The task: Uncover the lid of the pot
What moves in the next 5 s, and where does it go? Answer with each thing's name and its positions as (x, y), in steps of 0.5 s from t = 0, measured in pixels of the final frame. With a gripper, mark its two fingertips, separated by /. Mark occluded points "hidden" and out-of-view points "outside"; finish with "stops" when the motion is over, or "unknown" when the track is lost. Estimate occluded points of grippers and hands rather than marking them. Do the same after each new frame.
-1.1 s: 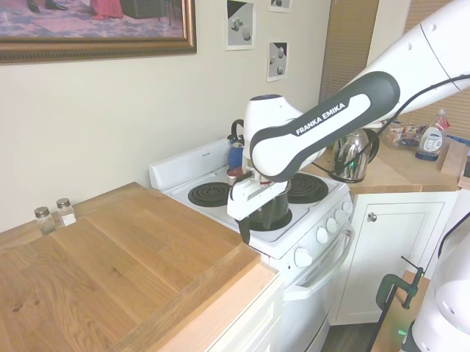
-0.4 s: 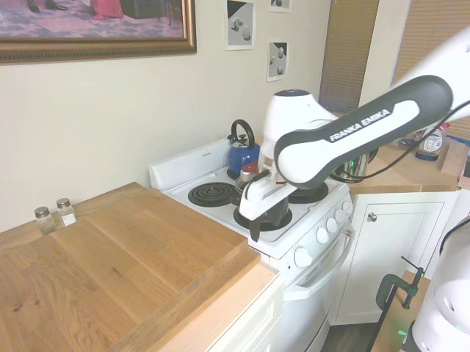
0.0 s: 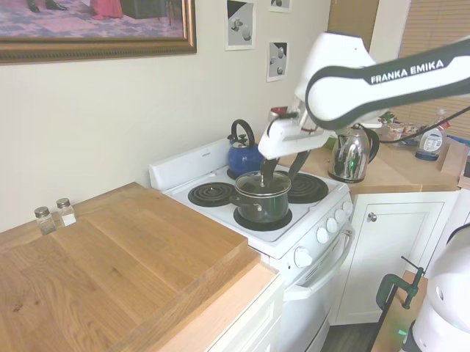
glass pot lid: (263, 183) (263, 183) (263, 183) (263, 182) (262, 182) (263, 182) (265, 182) (228, 182) (191, 181) (160, 185) (150, 206)
robot gripper: (265, 185)/(289, 180) (250, 172)/(276, 171) (248, 168)/(272, 168) (252, 169)/(268, 170) (261, 171)/(264, 171) (261, 172)/(265, 172) (264, 172)/(268, 173) (225, 171)/(230, 173) (187, 170)/(193, 172) (154, 174)/(160, 176) (145, 195)/(151, 197)

